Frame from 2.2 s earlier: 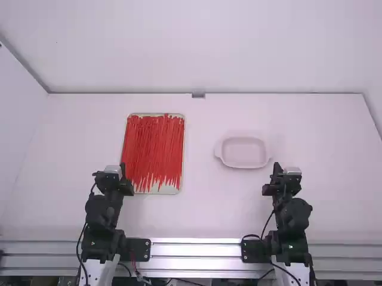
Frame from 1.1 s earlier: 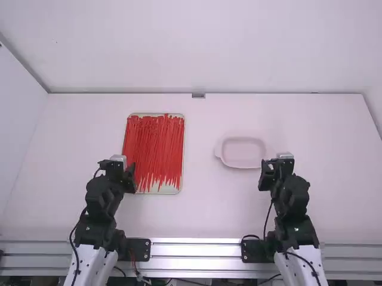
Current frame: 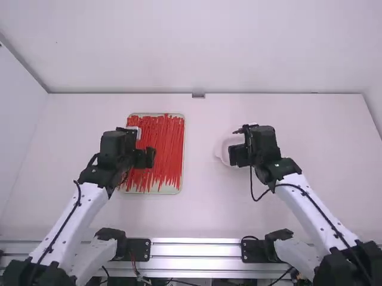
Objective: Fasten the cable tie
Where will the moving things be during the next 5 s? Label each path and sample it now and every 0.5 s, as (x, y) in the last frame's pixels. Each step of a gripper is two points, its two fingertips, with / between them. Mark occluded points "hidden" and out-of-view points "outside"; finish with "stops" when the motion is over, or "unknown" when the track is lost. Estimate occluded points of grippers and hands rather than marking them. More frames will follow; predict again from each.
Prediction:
robot's left gripper: (134, 150)/(156, 151) (133, 144)/(157, 144) (135, 127)/(159, 127) (138, 121)/(161, 120) (127, 117)/(150, 113) (129, 113)/(151, 110) (132, 117)/(146, 114) (135, 119)/(141, 118) (134, 118)/(137, 118) stops

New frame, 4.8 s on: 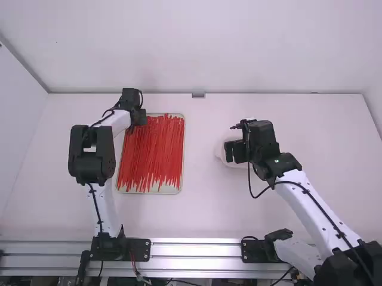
red cable tie: (127, 152) (127, 152) (127, 152) (127, 152) (127, 152) (127, 152) (127, 152) (125, 143) (131, 135) (148, 140) (164, 144)
robot's left gripper: (134, 118)/(137, 117) (134, 117)/(137, 117) (134, 121)/(137, 120) (134, 122)/(137, 121) (134, 123)/(137, 123) (135, 123)/(136, 123) (135, 123)/(136, 123) (124, 98)/(125, 98) (125, 98)/(127, 98) (138, 113)/(140, 113) (164, 108)/(165, 108)
robot's right gripper: (226, 146)/(251, 140) (226, 145)/(251, 140) (226, 145)/(251, 140) (226, 145)/(251, 140) (226, 145)/(251, 140) (226, 145)/(251, 140) (226, 144)/(251, 139) (226, 144)/(251, 139) (225, 144)/(250, 138) (213, 146)/(235, 136) (199, 146)/(215, 130)

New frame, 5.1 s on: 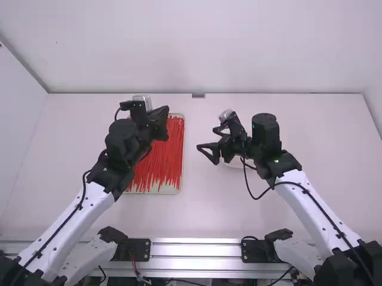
red cable tie: (168, 145) (181, 143) (190, 141) (198, 141) (212, 137) (221, 127) (217, 125) (208, 132) (199, 139) (196, 141) (196, 140)
robot's left gripper: (166, 108)/(167, 108) (177, 104)/(178, 104) (192, 105)/(193, 106) (191, 104)/(192, 105) (179, 98)/(197, 106) (179, 94)/(197, 115) (193, 97)/(202, 127) (196, 102)/(201, 121) (196, 110)/(199, 124) (198, 118)/(198, 118) (198, 118)/(198, 118)
robot's right gripper: (198, 146)/(213, 130) (186, 148)/(200, 129) (184, 142)/(192, 132) (189, 135)/(189, 135) (209, 128)/(209, 128) (220, 118)/(220, 118) (211, 120)/(211, 120) (201, 128)/(201, 128) (196, 132)/(196, 132) (192, 135)/(192, 135) (191, 147)/(193, 125)

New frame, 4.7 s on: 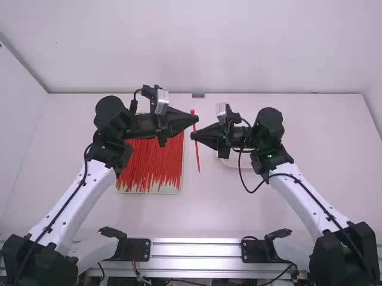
red cable tie: (196, 141) (196, 139) (196, 125) (199, 117) (199, 120) (198, 130) (197, 135) stops
robot's left gripper: (198, 118)/(198, 118) (197, 115)/(197, 115) (197, 99)/(197, 99) (200, 81)/(200, 81) (193, 78)/(193, 78) (193, 88)/(193, 88) (192, 94)/(192, 94) stops
robot's right gripper: (192, 135)/(192, 135) (194, 149)/(197, 124) (202, 166)/(199, 135) (203, 165)/(200, 133) (210, 156)/(210, 134) (204, 159)/(205, 149) (199, 161)/(200, 155) (198, 162)/(200, 159) (199, 160)/(199, 160) (199, 160)/(199, 160) (196, 162)/(196, 162)

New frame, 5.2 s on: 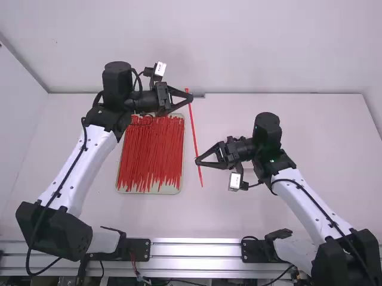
red cable tie: (195, 138) (194, 135) (193, 132) (193, 125) (194, 120) (193, 123) (192, 124) stops
robot's left gripper: (192, 97)/(192, 97) (192, 98)/(192, 98) (191, 99)/(191, 99) (191, 98)/(191, 98) (193, 95)/(193, 95) (195, 106)/(195, 106) (196, 109)/(196, 109) (196, 110)/(196, 110) (196, 110)/(196, 110) (196, 112)/(196, 112) (196, 118)/(196, 118)
robot's right gripper: (196, 162)/(196, 162) (196, 162)/(196, 162) (197, 159)/(197, 159) (193, 153)/(193, 153) (197, 134)/(197, 134) (192, 136)/(192, 136) (191, 135)/(191, 135) (191, 134)/(191, 134) (193, 132)/(193, 132) (190, 134)/(190, 134) (191, 131)/(191, 131)

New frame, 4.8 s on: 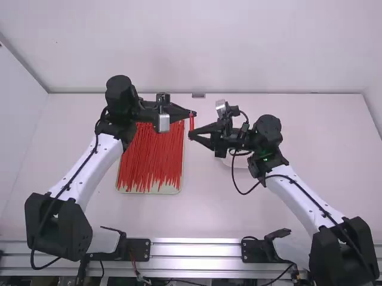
red cable tie: (192, 126) (192, 128) (193, 129) (196, 134) (199, 140) (201, 141) (201, 142) (202, 144) (202, 145) (200, 146) (199, 147)
robot's left gripper: (196, 114)/(196, 114) (195, 122)/(195, 122) (199, 126)/(199, 126) (199, 131)/(199, 131) (205, 138)/(205, 138) (206, 136)/(206, 136) (206, 139)/(206, 139) (203, 151)/(203, 151) (201, 161)/(201, 161) (198, 167)/(198, 167) (198, 164)/(198, 164)
robot's right gripper: (190, 133)/(190, 133) (192, 132)/(192, 132) (192, 129)/(192, 129) (203, 137)/(206, 119) (198, 141)/(199, 120) (197, 129)/(197, 129) (197, 129)/(197, 129) (199, 128)/(199, 128) (204, 127)/(204, 127) (204, 130)/(204, 118) (215, 131)/(219, 122)

